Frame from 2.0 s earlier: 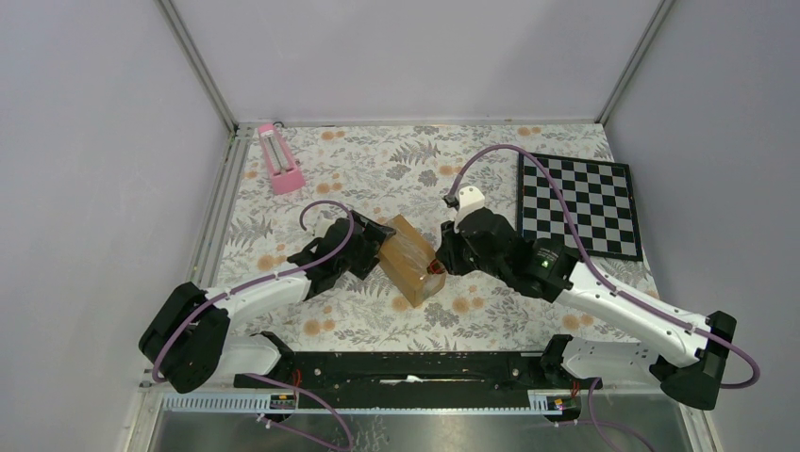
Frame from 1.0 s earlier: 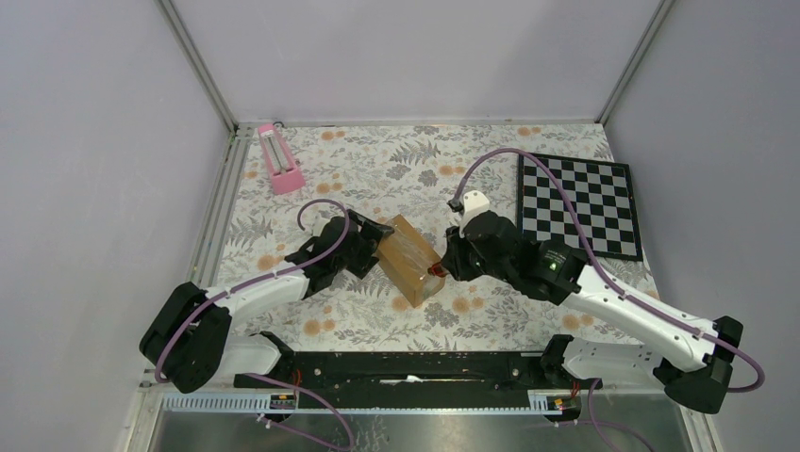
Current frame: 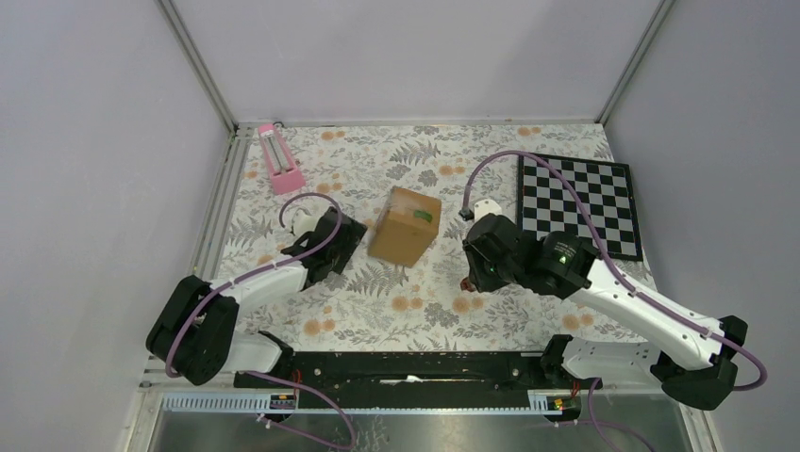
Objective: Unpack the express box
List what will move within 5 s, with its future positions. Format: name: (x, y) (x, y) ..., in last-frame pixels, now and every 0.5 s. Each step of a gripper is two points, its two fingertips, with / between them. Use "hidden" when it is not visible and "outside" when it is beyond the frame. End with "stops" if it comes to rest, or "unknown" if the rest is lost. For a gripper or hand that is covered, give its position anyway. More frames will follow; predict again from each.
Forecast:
red and black box cutter: (474, 280) (468, 269) (462, 259) (457, 264) (457, 267) (459, 264) (462, 245) (464, 238) (467, 231) (471, 223) (476, 216)
robot's left gripper: (347, 253)/(363, 226) (341, 233)/(366, 210) (372, 182)/(398, 184) (440, 241)/(429, 266) (451, 267)/(434, 287) (451, 281)/(448, 283) (446, 263)/(444, 265) (448, 258)/(446, 260) (459, 245)/(457, 246) stops
robot's right gripper: (472, 277)/(479, 274) (475, 259)/(483, 257) (464, 252)/(471, 249) (463, 260)/(468, 256) (459, 262)/(464, 258) (458, 260)/(463, 256) (454, 254)/(481, 234) (435, 238)/(457, 224) (436, 230)/(454, 220) (440, 211)/(457, 202) (440, 205)/(454, 199)

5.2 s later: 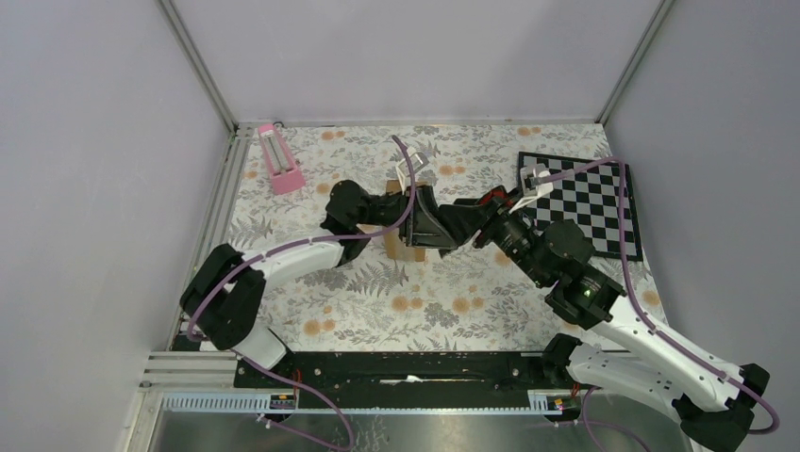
brown cardboard box: (405, 221) (405, 221) (405, 221) (405, 221) (405, 221) (405, 221) (405, 221) (405, 221) (405, 221) (406, 222) (421, 237)
red and black box cutter: (478, 212) (464, 240) (459, 238) (455, 225) (462, 211) (466, 208) (470, 210) (465, 214) (452, 216) (452, 225) (460, 235)
robot's left gripper: (463, 236)/(458, 241) (419, 202)/(433, 205) (436, 225)/(435, 235) (454, 242)/(446, 250) (451, 241)/(450, 242) (452, 239)/(450, 240) (452, 242)/(451, 243) (452, 227)/(443, 235) (361, 154)/(388, 140) (382, 183)/(406, 174) (420, 199)/(436, 197)
robot's right gripper: (441, 204)/(456, 198) (456, 193)/(462, 191) (450, 187)/(455, 186) (441, 179)/(446, 178) (436, 186)/(458, 178) (432, 208)/(448, 199) (431, 213)/(442, 207) (442, 209)/(448, 206) (439, 201)/(447, 199) (444, 213)/(452, 211) (453, 221)/(460, 219)

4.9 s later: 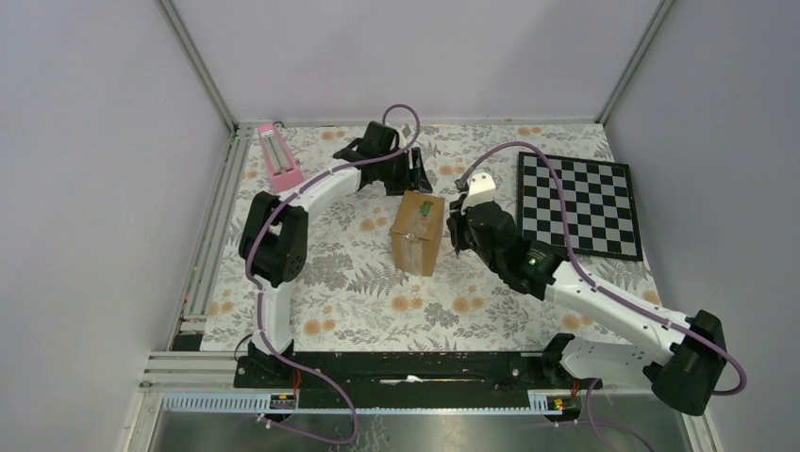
brown cardboard box: (418, 232) (430, 249) (432, 253) (432, 253) (441, 257) (445, 259) stops
red and black box cutter: (456, 234) (471, 235) (470, 227) (458, 216) (451, 217) (450, 227) (453, 234) (453, 239) (450, 243) (450, 244) (458, 250)
robot's left gripper: (414, 193)/(431, 189) (446, 214)/(461, 214) (414, 177)/(440, 177) (415, 219)/(433, 221) (427, 244)/(447, 242) (429, 241)/(449, 238) (431, 241)/(450, 239) (433, 241)/(451, 238) stops
robot's right gripper: (449, 220)/(457, 218) (466, 220)/(474, 217) (454, 216)/(462, 212) (436, 205)/(444, 201) (430, 210)/(437, 206) (422, 236)/(428, 230) (423, 234)/(429, 227) (420, 235)/(426, 227) (418, 239)/(424, 231) (418, 239)/(423, 231) (427, 244)/(433, 237)

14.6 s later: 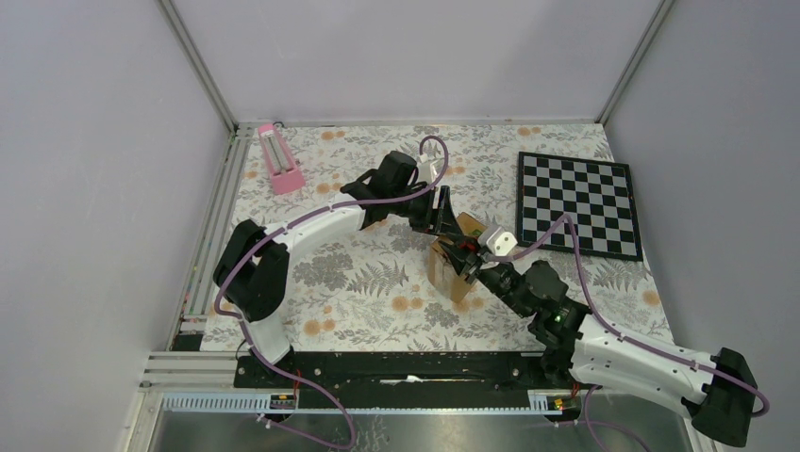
brown cardboard box: (456, 258) (456, 258) (452, 256) (446, 253) (443, 251) (439, 247) (436, 242) (430, 236) (424, 227) (418, 220) (418, 220)
red and black box cutter: (466, 247) (468, 248) (482, 243) (499, 236) (504, 241) (503, 245) (497, 243) (496, 242) (495, 243) (492, 243) (483, 236)
robot's left gripper: (448, 235)/(461, 236) (447, 234)/(460, 235) (414, 216)/(426, 214) (387, 225)/(405, 223) (407, 228)/(425, 231) (408, 224)/(415, 224) (405, 221)/(410, 220) (401, 219)/(405, 218) (392, 222)/(397, 221) (386, 237)/(391, 236) (373, 210)/(386, 206)
robot's right gripper: (439, 240)/(446, 234) (441, 247)/(447, 240) (453, 219)/(461, 213) (479, 222)/(487, 219) (493, 239)/(502, 238) (492, 244)/(500, 243) (488, 244)/(496, 242) (486, 242)/(494, 241) (484, 242)/(493, 241) (482, 242)/(491, 241) (474, 231)/(482, 230)

